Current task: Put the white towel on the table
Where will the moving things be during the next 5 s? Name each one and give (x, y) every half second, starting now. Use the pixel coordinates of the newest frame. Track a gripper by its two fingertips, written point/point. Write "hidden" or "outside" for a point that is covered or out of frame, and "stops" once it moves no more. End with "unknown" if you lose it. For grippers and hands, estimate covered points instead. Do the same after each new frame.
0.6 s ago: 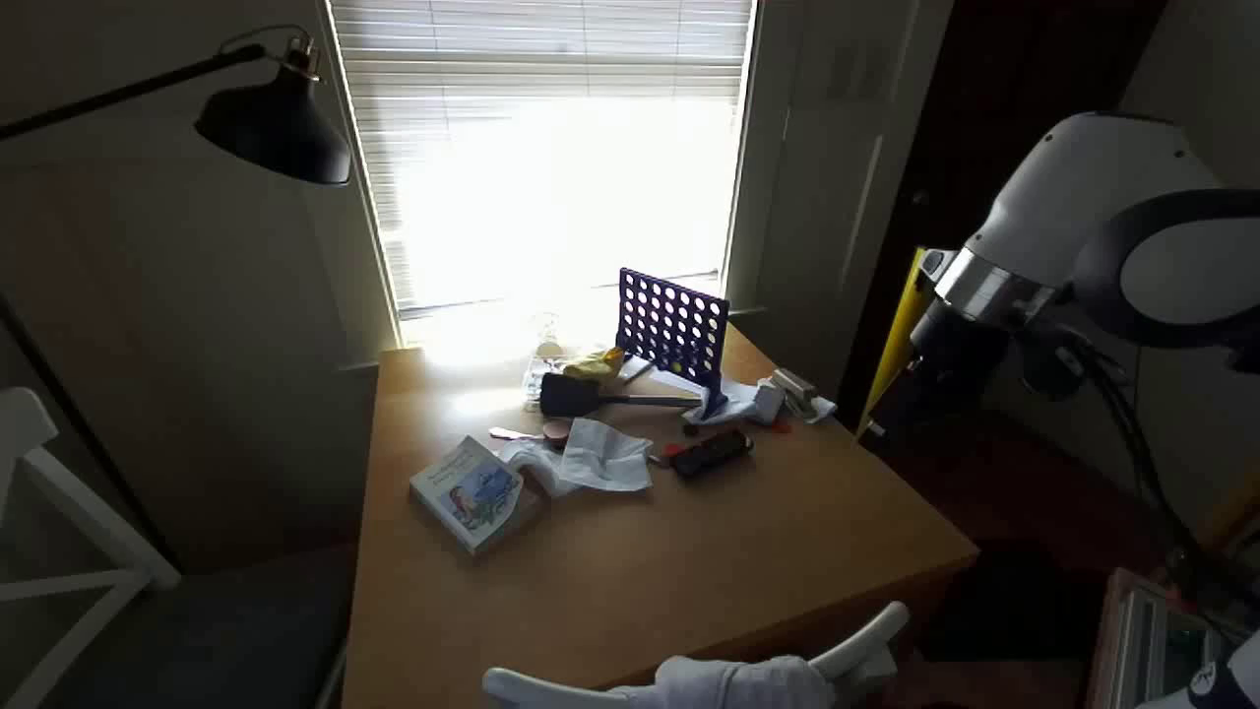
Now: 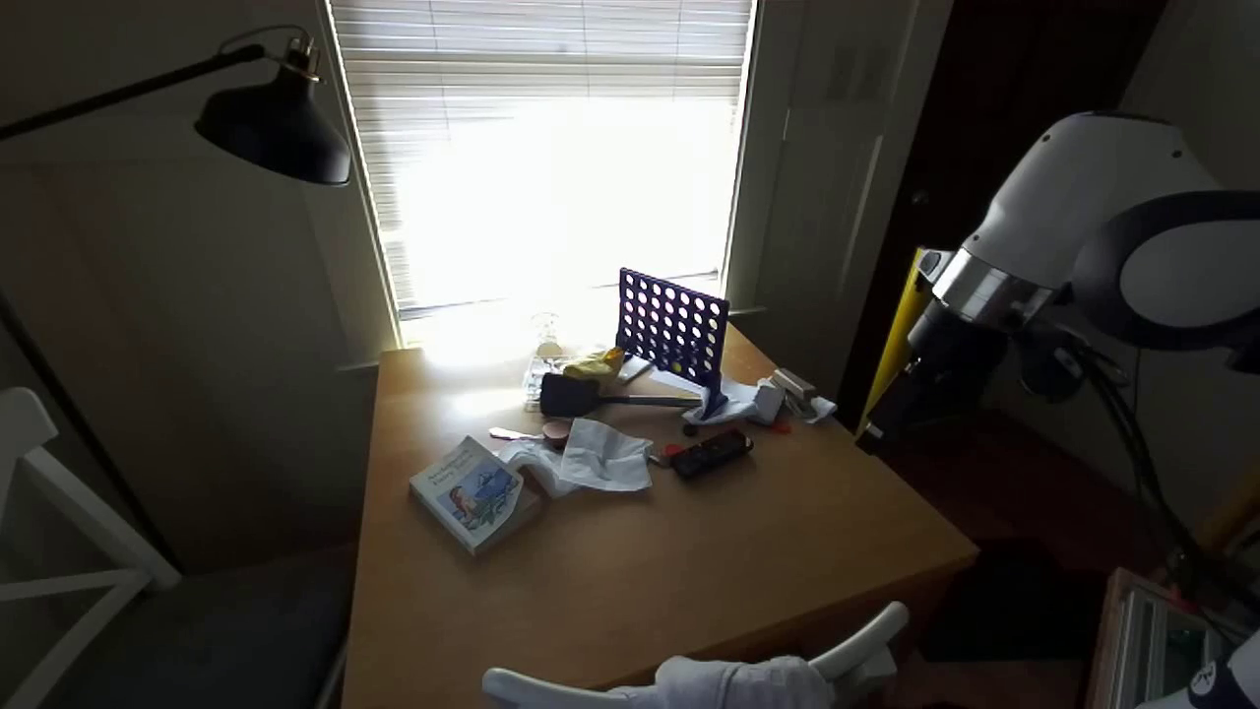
white towel: (727, 687) (727, 687) (727, 687) (727, 687) (727, 687) (727, 687) (727, 687) (724, 688) (719, 683) (714, 666) (709, 650)
gripper: (894, 424)/(864, 446) (863, 484)/(858, 548) (830, 558)/(850, 662) (825, 559)/(845, 663) (782, 587)/(807, 695) (748, 629)/(770, 703) (725, 650)/outside (716, 664)/outside (713, 684)/outside (713, 689)/(717, 702) (725, 626)/(727, 638)

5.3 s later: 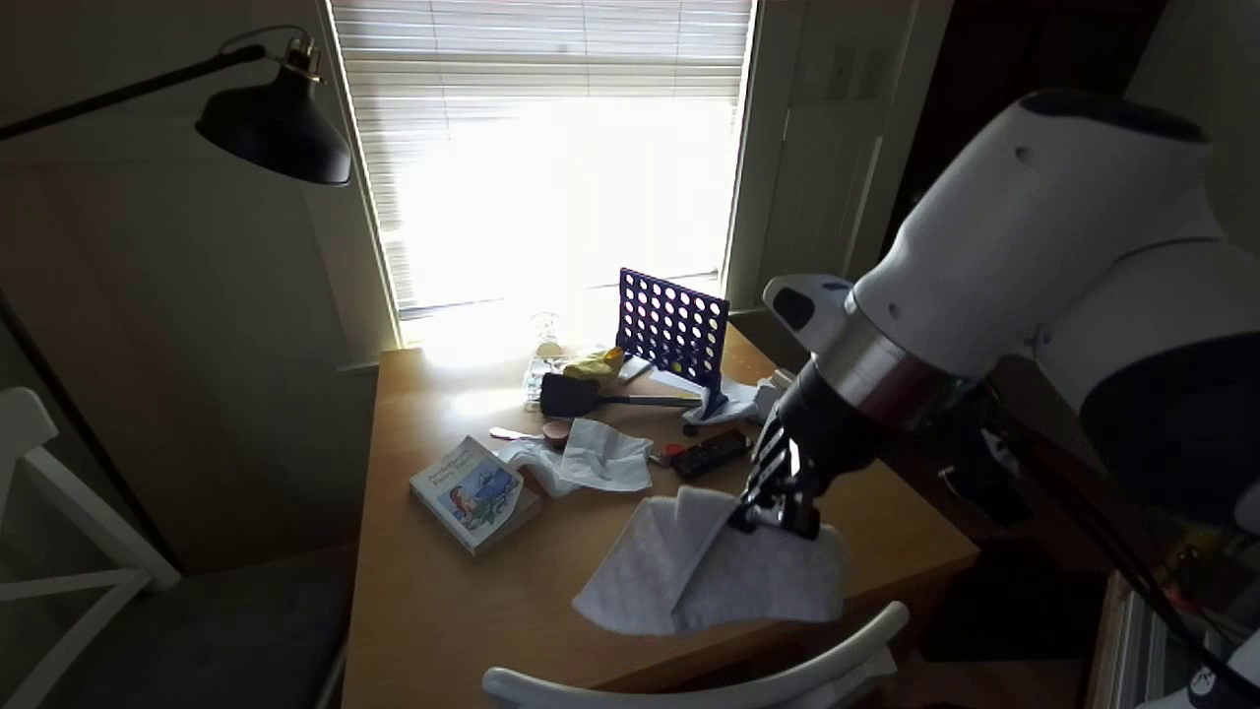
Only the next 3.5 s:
white towel: (709, 569) (738, 467) (747, 400) (724, 386) (701, 372) (674, 385) (643, 429) (622, 459)
gripper: (737, 518)/(737, 527) (768, 400)/(765, 404) (772, 368)/(767, 371) (772, 368)/(768, 370) (742, 335)/(736, 336) (674, 356)/(668, 358) (640, 388)/(633, 390) (637, 376)/(605, 386)

